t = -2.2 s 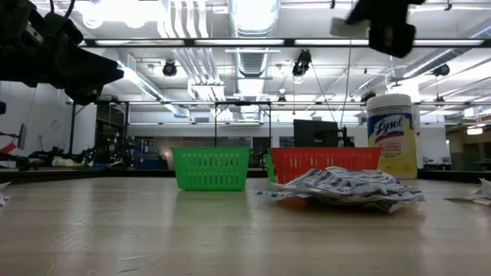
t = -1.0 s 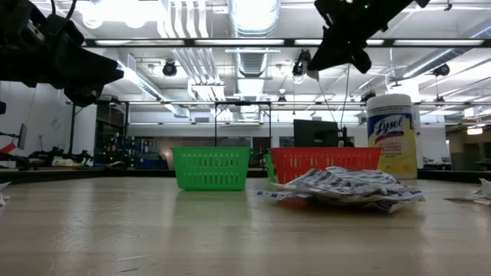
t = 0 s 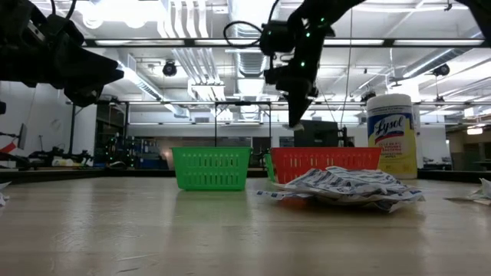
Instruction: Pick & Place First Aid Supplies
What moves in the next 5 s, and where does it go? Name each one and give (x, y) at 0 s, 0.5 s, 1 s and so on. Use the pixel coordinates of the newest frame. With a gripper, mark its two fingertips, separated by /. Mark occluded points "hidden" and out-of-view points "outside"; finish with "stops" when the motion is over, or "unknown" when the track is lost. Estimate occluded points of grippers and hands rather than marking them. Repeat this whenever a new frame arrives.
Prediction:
robot's right gripper: (292, 126)/(293, 126) (301, 157)/(301, 157) (300, 158)/(301, 157) (305, 113)/(308, 115) (363, 29)/(368, 36) (461, 26)/(467, 32) outside outside outside outside outside

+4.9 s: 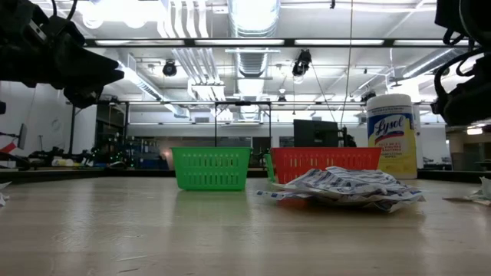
robot's right gripper: outside outside outside outside outside outside outside outside outside outside (409, 123)/(411, 124)

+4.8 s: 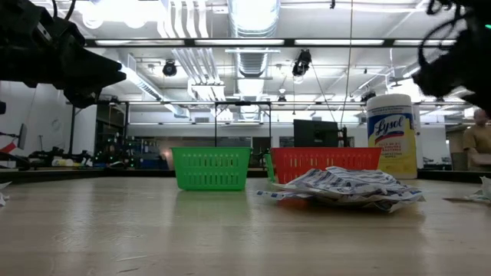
robot's right gripper: outside (344, 110)/(346, 111) (301, 122)/(302, 122) (297, 147)/(297, 147) (300, 164)/(300, 163) (299, 160)/(300, 159) (320, 107)/(322, 108) (381, 66)/(382, 68) (435, 71)/(430, 77) (474, 131)/(467, 134) (481, 187)/(475, 187)

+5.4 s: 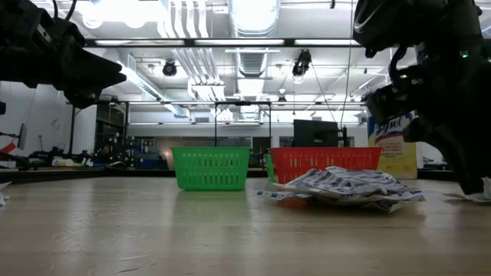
white first aid packet: (465, 197) (463, 198) (463, 196) (463, 196) (465, 190) (450, 168) (343, 103) (315, 115) hidden hidden hidden
robot's right gripper: (481, 196)/(476, 196) (465, 178)/(461, 179) (475, 201)/(471, 200) (476, 201)/(473, 200) (477, 201)/(477, 201) (463, 165)/(463, 165) (339, 103)/(339, 103) (308, 118)/(308, 118) (289, 149)/(289, 149) (285, 157)/(285, 157) (290, 157)/(290, 157)

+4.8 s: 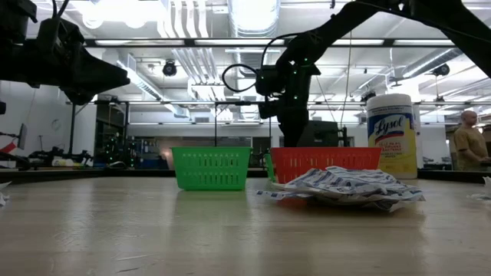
robot's right gripper: (287, 156)/(287, 156) (292, 159)/(292, 159) (292, 159)/(292, 160) (292, 159)/(292, 159) (292, 159)/(292, 159) (295, 155)/(295, 155) (325, 91)/(325, 93) (429, 82)/(429, 85) (489, 115)/(489, 118) outside outside

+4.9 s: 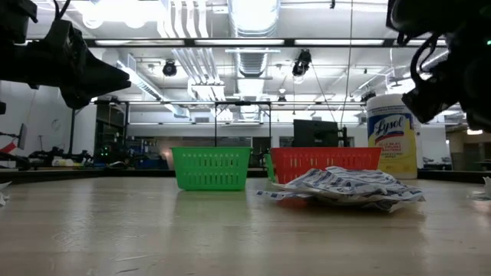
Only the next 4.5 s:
robot's right gripper: outside outside outside outside outside outside outside outside outside (489, 184)/(487, 184)

